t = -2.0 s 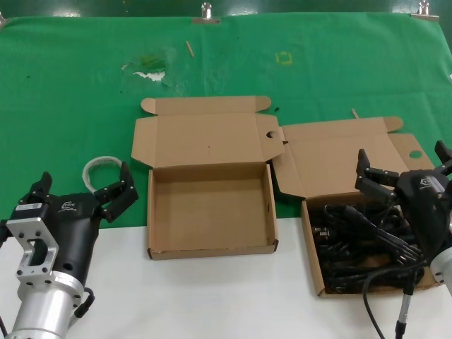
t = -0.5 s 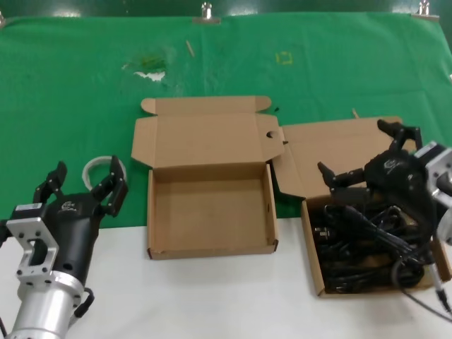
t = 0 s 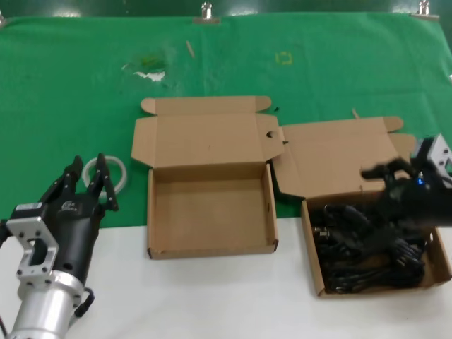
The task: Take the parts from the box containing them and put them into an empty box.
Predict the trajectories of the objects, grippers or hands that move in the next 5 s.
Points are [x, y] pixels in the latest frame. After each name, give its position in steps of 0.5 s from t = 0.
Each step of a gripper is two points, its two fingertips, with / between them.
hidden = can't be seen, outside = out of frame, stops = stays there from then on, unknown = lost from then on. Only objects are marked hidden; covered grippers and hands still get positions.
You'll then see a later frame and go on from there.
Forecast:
bundled black power cord: [374, 234] [374, 234] [374, 234] [374, 234] [374, 234] [374, 235] [372, 239] [363, 235] [337, 211] [311, 186] [268, 175]
robot's left gripper: [77, 159]/[101, 156] [84, 157]/[94, 156] stops
robot's right gripper: [335, 229]/[363, 173] [381, 273]/[389, 210] [383, 298]/[385, 234] [382, 274]/[386, 214] [374, 266]/[379, 210] [366, 265]/[368, 223] [363, 254]/[364, 234] [365, 240]/[365, 230] [355, 214]/[355, 206] [313, 188]/[312, 180] [267, 175]/[266, 167]

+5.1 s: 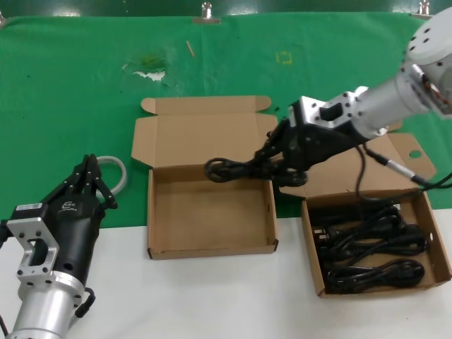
bundled black power cord: [256, 172] [226, 180] [212, 189] [213, 196] [213, 192] [214, 190] stops
robot's left gripper: [86, 157]/[92, 156] [86, 157]/[92, 156] [86, 157]/[92, 156] [86, 157]/[92, 156] [86, 157]/[92, 156] [85, 157]/[93, 156] [77, 159]/[101, 156] [61, 165]/[114, 159] [52, 170]/[121, 162] [49, 172]/[124, 163] [48, 172]/[124, 163]
robot's right gripper: [255, 175]/[254, 167] [225, 184]/[225, 176] [206, 192]/[206, 184] [210, 200]/[210, 192] [211, 197]/[211, 185] [211, 203]/[211, 179] [190, 215]/[198, 169] [184, 209]/[212, 156] [210, 189]/[256, 146] [266, 170]/[325, 143] [339, 157]/[410, 144]

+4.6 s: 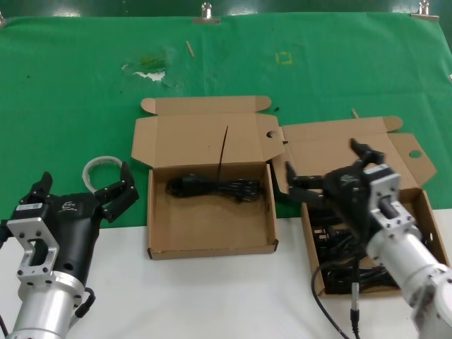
robot's right gripper: [285, 166]/[347, 143] [347, 156]/[418, 145] stops

